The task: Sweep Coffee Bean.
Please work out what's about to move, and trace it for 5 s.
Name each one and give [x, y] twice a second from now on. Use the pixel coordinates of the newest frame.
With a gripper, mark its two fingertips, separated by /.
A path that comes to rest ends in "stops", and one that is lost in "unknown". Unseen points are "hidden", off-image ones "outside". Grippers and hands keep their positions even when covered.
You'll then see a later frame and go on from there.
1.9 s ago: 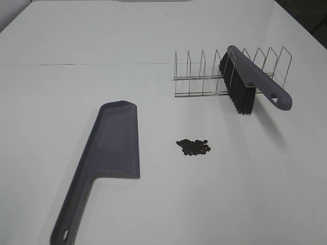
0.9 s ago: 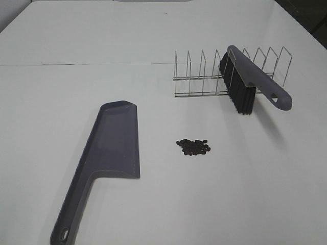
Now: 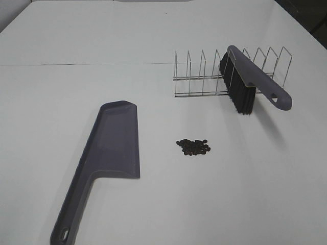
left gripper: outside outside outside outside outside outside [21, 178]/[65, 182] [38, 184]/[83, 189] [50, 187]/[93, 192] [57, 187]/[96, 190] [63, 186]/[98, 189]

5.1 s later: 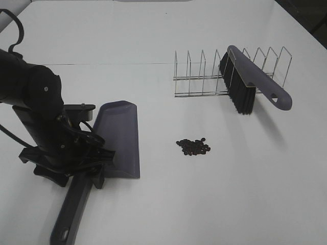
gray dustpan: [104, 158] [101, 158] [99, 158] [97, 157] [96, 154] stops
left gripper: [64, 186]/[99, 188] [64, 185]/[93, 187] [63, 183]/[87, 187] [62, 181]/[82, 185] [60, 175]/[80, 180] stops
right gripper: outside outside outside outside outside [321, 92]/[326, 94] [280, 76]/[305, 77] [239, 60]/[281, 61] [228, 74]/[266, 75] [227, 82]/[262, 82] [229, 86]/[257, 84]

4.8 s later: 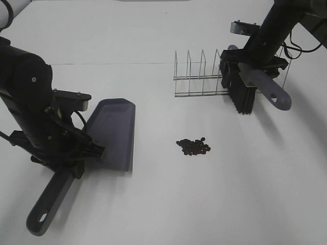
gray dustpan: [95, 153] [95, 153] [95, 153] [95, 153] [97, 153] [103, 155] [110, 159] [115, 161] stops
gray brush with black bristles: [250, 81] [249, 79] [252, 75] [252, 82] [257, 76] [265, 70] [284, 101] [290, 122] [271, 140] [226, 160] [159, 171]
left gripper: [59, 174]/[79, 179] [59, 174]/[79, 179] [59, 174]/[79, 179] [59, 174]/[79, 179] [60, 174]/[80, 179] [66, 176]/[86, 181] [74, 178]/[92, 185] [77, 180]/[94, 188] stops
right gripper: [225, 87]/[260, 85] [236, 84]/[254, 82] [239, 76]/[256, 74] [239, 84]/[256, 82] [243, 78]/[260, 76] [249, 73]/[267, 71] [269, 110]/[290, 106] [276, 133]/[296, 129] [253, 148]/[274, 144] [208, 162]/[229, 157] [143, 166]/[166, 166]

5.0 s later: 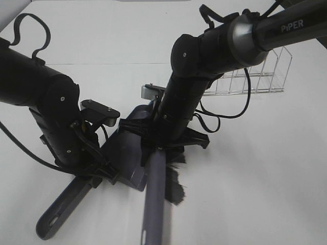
gray brush with black bristles: [159, 171] [145, 160] [165, 148] [208, 140] [208, 153] [168, 159] [152, 136] [176, 110] [212, 95] [268, 113] [286, 137]
right gripper: [143, 166]/[166, 166] [130, 156]/[153, 157] [150, 146]/[172, 145] [191, 141]/[213, 137] [191, 154]/[213, 150] [152, 159]/[175, 155] [135, 138]/[158, 134] [158, 115]/[181, 110] [192, 101]/[215, 95] [250, 119]/[273, 112] [272, 146]/[294, 140]

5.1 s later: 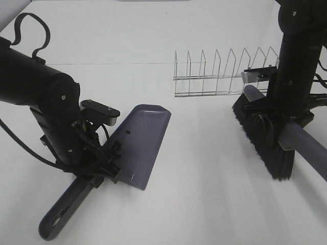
gray dustpan: [118, 161] [117, 161] [117, 162] [117, 162] [117, 162] [117, 162] [117, 161] [119, 160] [125, 154] [131, 147] [136, 142]
gray brush with black bristles: [284, 138] [269, 119] [269, 105] [260, 95] [252, 84] [251, 83] [248, 84] stops
left gripper: [79, 179]/[97, 188] [79, 179]/[96, 188] [78, 180]/[96, 189] [78, 181]/[96, 189] [78, 181]/[96, 189] [78, 181]/[96, 189] [80, 182]/[98, 190] [82, 181]/[101, 188] [90, 174]/[108, 181] [98, 166]/[116, 174] [100, 162]/[120, 171]
right gripper: [270, 148]/[292, 141] [253, 123]/[273, 118] [254, 109]/[273, 106] [246, 99]/[263, 96] [239, 88]/[257, 85] [238, 83]/[257, 81] [237, 61]/[261, 61] [236, 43]/[263, 45] [235, 40]/[262, 43] [234, 38]/[261, 41] [233, 36]/[259, 39]

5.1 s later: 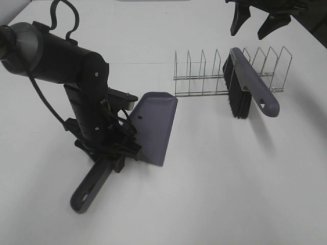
left gripper: [97, 163]/[118, 173] [85, 136]/[115, 145] [32, 91]/[62, 93] outside outside outside outside outside outside outside outside
right gripper: [232, 36]/[259, 39] [235, 32]/[262, 36] [256, 51]/[289, 54] [287, 73]/[325, 77] outside outside outside outside outside outside outside

